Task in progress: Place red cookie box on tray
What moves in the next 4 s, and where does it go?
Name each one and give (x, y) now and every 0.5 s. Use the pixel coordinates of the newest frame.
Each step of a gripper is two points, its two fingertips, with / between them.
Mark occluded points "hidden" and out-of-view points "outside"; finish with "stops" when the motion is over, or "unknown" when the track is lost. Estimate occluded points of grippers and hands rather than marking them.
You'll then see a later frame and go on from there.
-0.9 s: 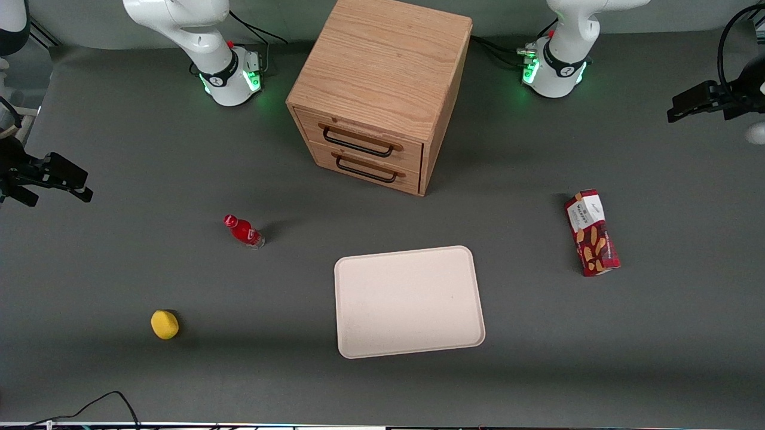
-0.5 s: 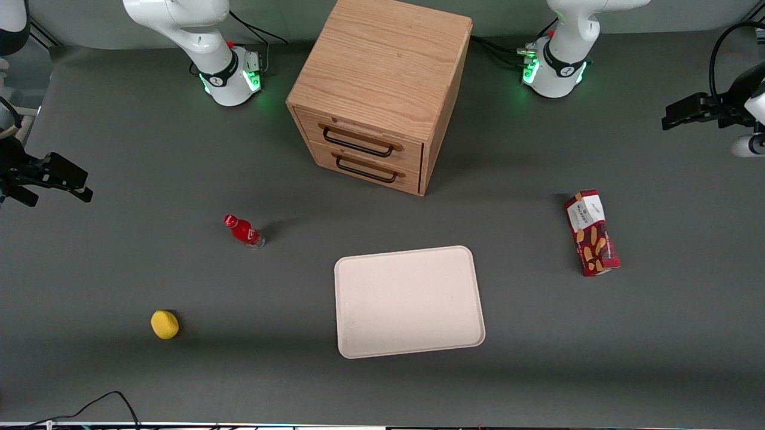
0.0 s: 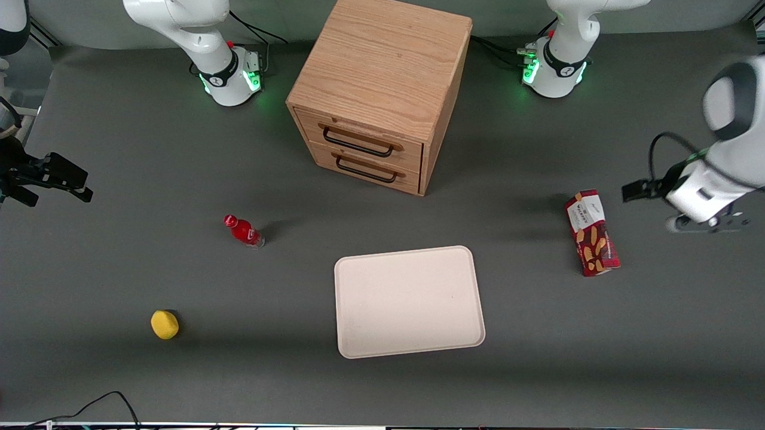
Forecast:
red cookie box: (593, 233) (593, 233) (608, 227) (624, 220) (608, 206) (534, 251) (469, 291) stops
right gripper: (623, 186)/(623, 198) (586, 226)/(590, 237) (602, 222)/(605, 234) (618, 218)/(621, 230) (602, 205)/(606, 219) (526, 248)/(530, 260) (460, 287)/(464, 297) (476, 276)/(479, 291) (533, 235)/(535, 248)

